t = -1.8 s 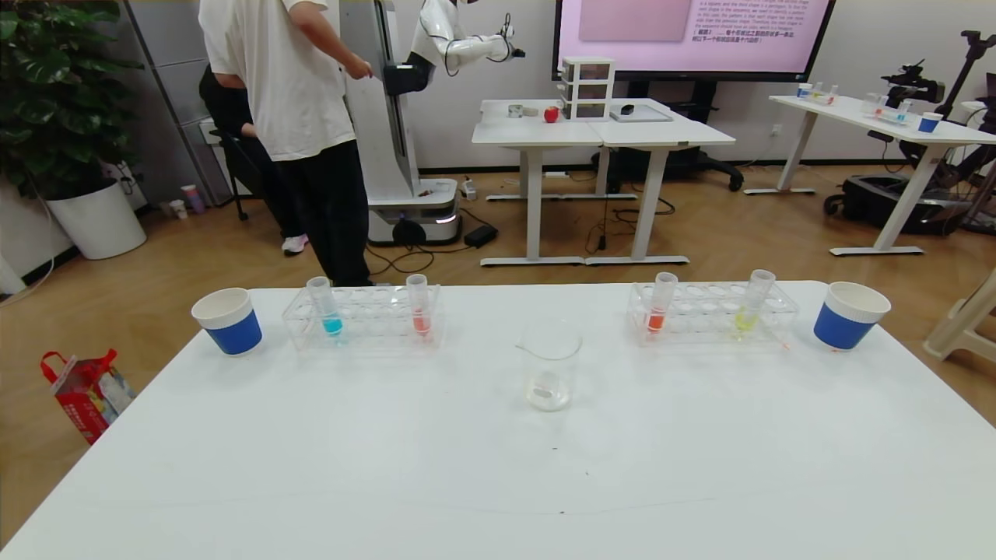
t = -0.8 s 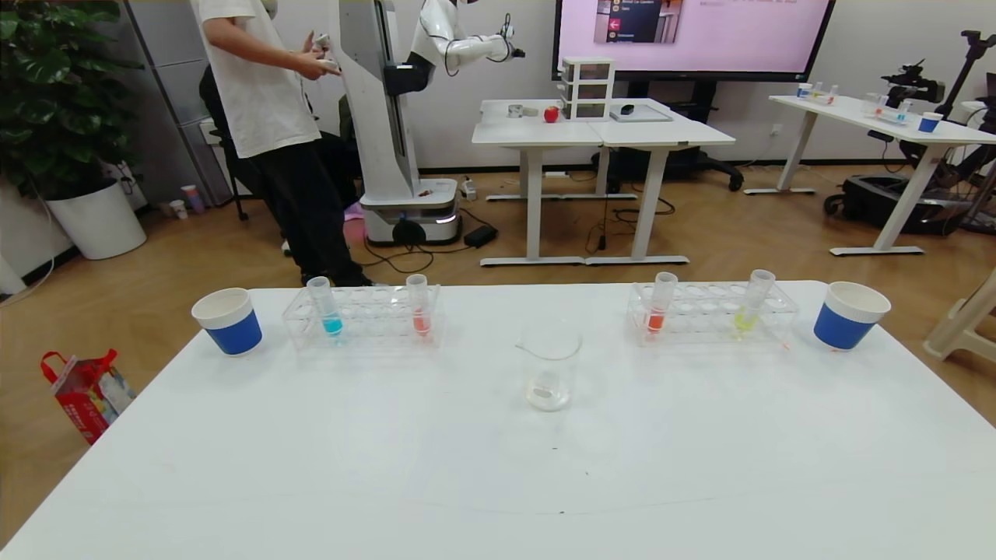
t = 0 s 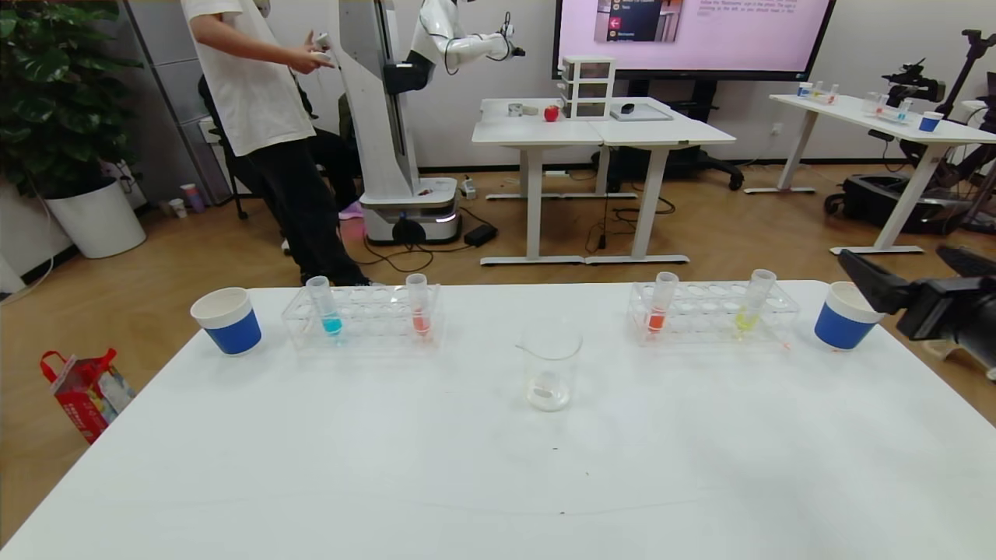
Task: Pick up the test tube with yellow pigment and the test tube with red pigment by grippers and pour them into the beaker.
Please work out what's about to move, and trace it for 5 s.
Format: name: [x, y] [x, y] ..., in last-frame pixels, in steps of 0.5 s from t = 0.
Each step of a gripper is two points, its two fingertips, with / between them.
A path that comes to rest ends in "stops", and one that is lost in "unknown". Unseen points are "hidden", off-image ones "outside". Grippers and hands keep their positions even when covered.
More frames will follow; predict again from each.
test tube with yellow pigment: [753, 303] [753, 303] [753, 303] [753, 303] [758, 290] [764, 269] [764, 249] [747, 231] [683, 236] [616, 241] [581, 248]
robot's right gripper: [854, 246]/[946, 246] [774, 260]/[845, 261] [733, 281]/[794, 282] [725, 274]/[782, 274] [743, 271]/[760, 271] [746, 262]/[761, 262] [764, 210]/[781, 210] [738, 199]/[754, 196] [637, 187]/[653, 179] [567, 211]/[580, 194] [559, 242]/[568, 223]

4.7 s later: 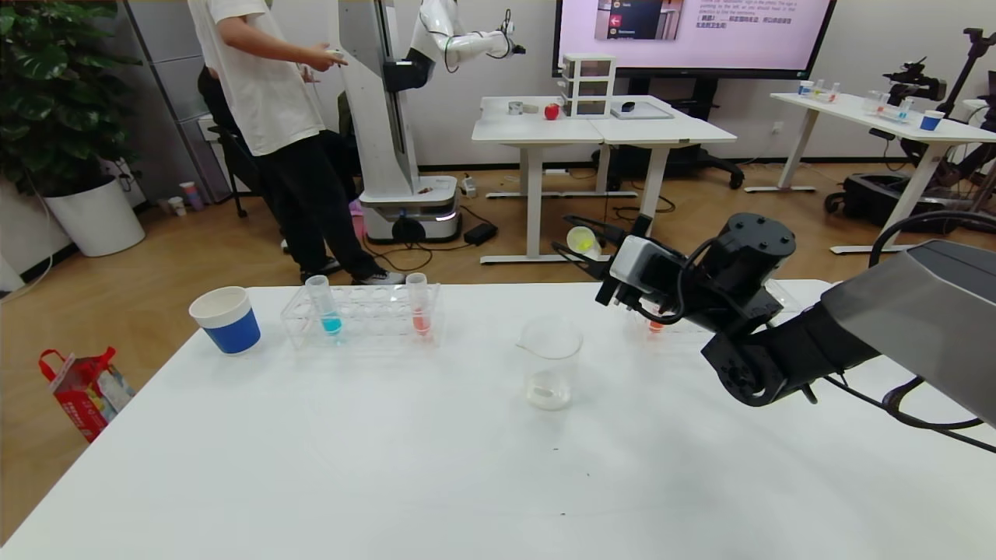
test tube with yellow pigment: [585, 244] [578, 252] [571, 260] [568, 266] [565, 272] [565, 278] [565, 283] [595, 265] [628, 245] [665, 225] [764, 211]
robot's right gripper: [557, 232]/[568, 213] [557, 250]/[564, 230] [542, 261]/[546, 241] [541, 275]/[544, 257] [536, 279]/[537, 263] [531, 294]/[531, 280] [536, 295]/[536, 282] [567, 226]/[573, 206] [629, 174]/[647, 165] [642, 186]/[660, 184] [735, 166]/[755, 165]

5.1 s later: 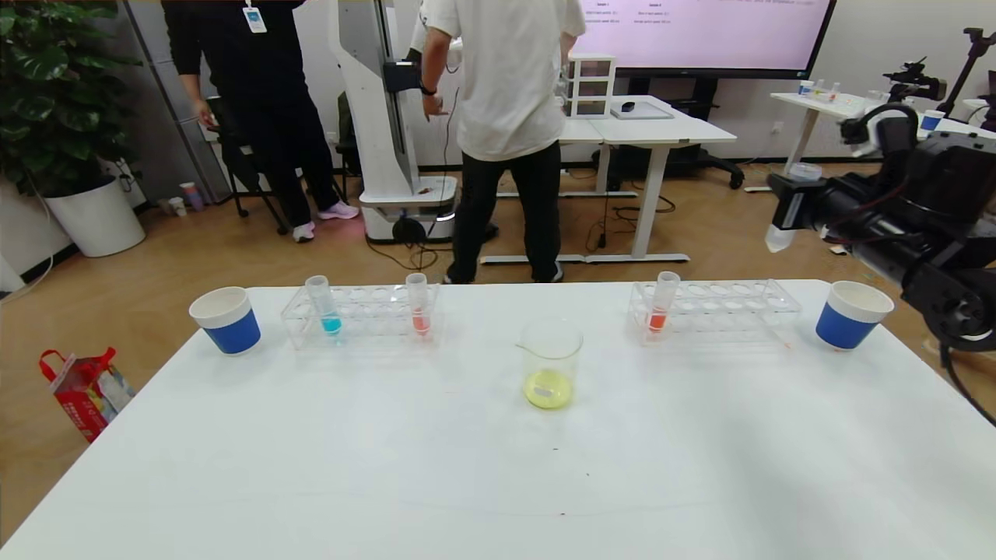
test tube with yellow pigment: [791, 207] [877, 230] [884, 263] [857, 291] [845, 306] stops
robot's right gripper: [771, 170]/[791, 169] [875, 195]/[897, 196] [876, 223]/[897, 224] [856, 252]/[876, 254] [829, 247]/[901, 255] [782, 211]/[850, 215] [709, 181]/[778, 179] [788, 102]/[878, 102] outside outside outside

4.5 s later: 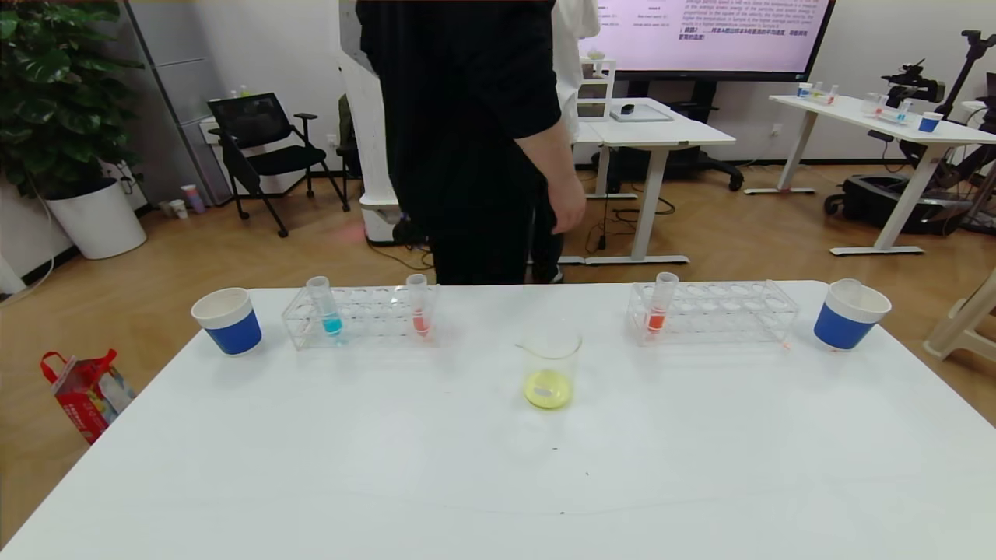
robot's left gripper: outside outside outside outside outside outside outside/[32, 542] [37, 325]/[155, 326] [231, 288]/[322, 282] [351, 311]/[425, 311] [377, 304]/[444, 303]

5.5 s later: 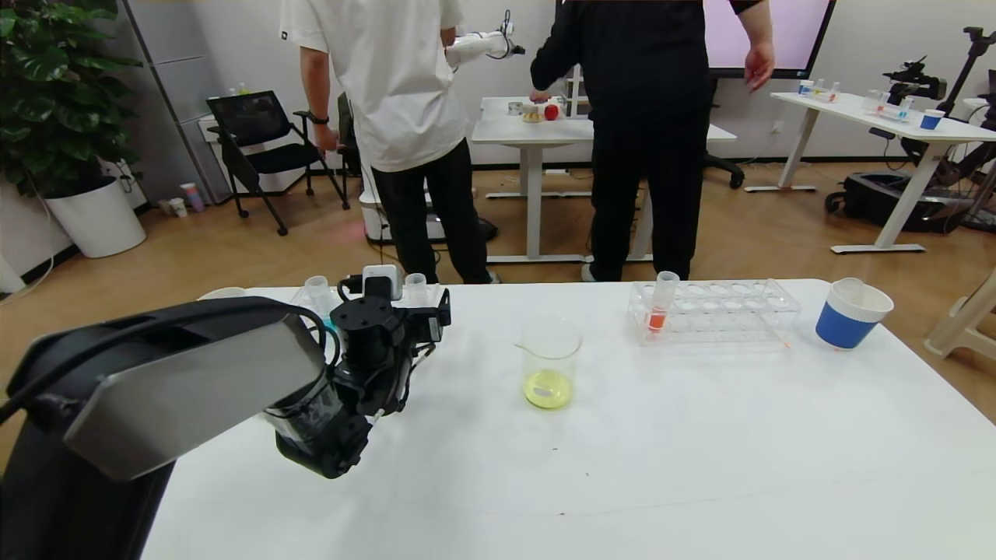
test tube with red pigment: [419, 306] [419, 306] [416, 306] [414, 296] [425, 274] [455, 250] [484, 239] [513, 245] [525, 250] [533, 256] [542, 261]
robot's left gripper: [384, 296]/[446, 293] [383, 295]/[445, 293] [408, 289]/[422, 288] [406, 285]/[423, 284] [401, 250]/[419, 250] [425, 216]/[443, 217] [493, 211]/[508, 222] [526, 221]/[536, 237] [542, 235]/[546, 254] [548, 244]/[550, 263] [558, 256]/[559, 274]

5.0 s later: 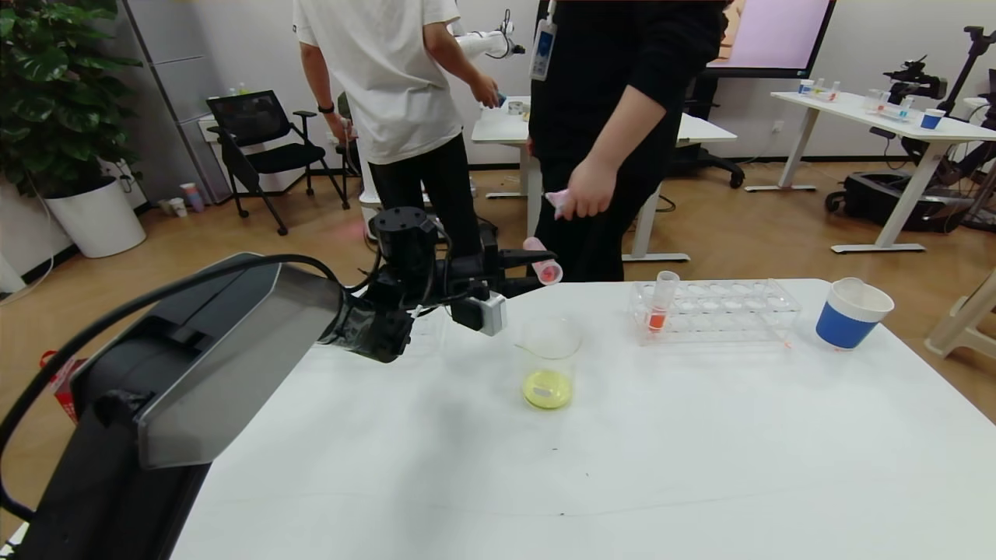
test tube with red pigment: [542, 261] [544, 265] [546, 269] [547, 273] [544, 276] [542, 265] [526, 225] [489, 206] [450, 215] [366, 217] [249, 213]
robot's left gripper: [558, 256]/[559, 274] [569, 269]/[568, 286] [568, 271]/[567, 287] [567, 279]/[566, 294] [563, 283]/[561, 297] [562, 280]/[561, 295] [546, 193]/[557, 211] [475, 171]/[494, 177] [431, 192]/[449, 190] [378, 179]/[397, 177] [246, 190]/[266, 186]

